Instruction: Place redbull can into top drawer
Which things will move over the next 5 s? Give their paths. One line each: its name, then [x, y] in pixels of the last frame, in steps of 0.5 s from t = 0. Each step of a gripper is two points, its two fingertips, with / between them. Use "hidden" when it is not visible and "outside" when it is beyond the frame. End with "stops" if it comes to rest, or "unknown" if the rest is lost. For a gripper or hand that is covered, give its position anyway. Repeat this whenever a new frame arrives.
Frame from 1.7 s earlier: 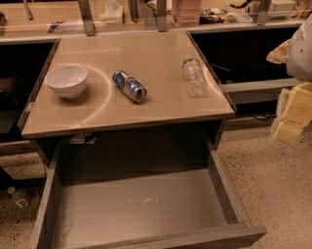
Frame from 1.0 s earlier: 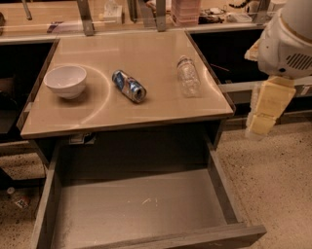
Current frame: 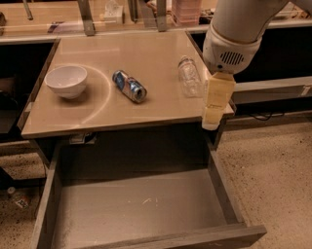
robot gripper: [210, 128]/[209, 117] [182, 121]/[182, 110] [155, 114]/[156, 104] [143, 109]/[146, 100] [125, 94]/[131, 87] [124, 94]/[130, 86] [120, 91]/[128, 83] [118, 89]/[129, 80] [119, 91]/[131, 82] [118, 95]/[131, 85] [118, 98]/[132, 88]

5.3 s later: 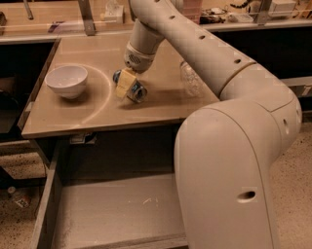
blue and silver Red Bull can: [130, 87] [129, 86] [129, 87] [135, 90] [144, 97] [155, 112] [165, 127] [159, 136] [144, 161] [137, 174] [135, 183]
robot gripper: [119, 99]/[133, 89] [122, 97]/[130, 89] [124, 96]/[129, 89] [129, 100]/[134, 92] [138, 106]/[143, 99] [148, 122]/[154, 114] [156, 137]/[162, 128] [151, 146]/[157, 137] [136, 170]/[143, 161] [130, 182]/[137, 174] [127, 190]/[135, 182]

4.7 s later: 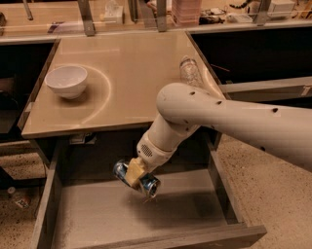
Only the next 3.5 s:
blue and silver Red Bull can: [137, 178] [134, 185] [131, 187] [129, 189] [130, 192] stops
robot gripper: [129, 186]/[137, 178] [126, 192]/[134, 184] [124, 195]/[133, 187] [122, 195]/[132, 188] [122, 197]/[133, 190] [122, 199]/[133, 192] [122, 199]/[133, 192] [120, 200]/[136, 191]

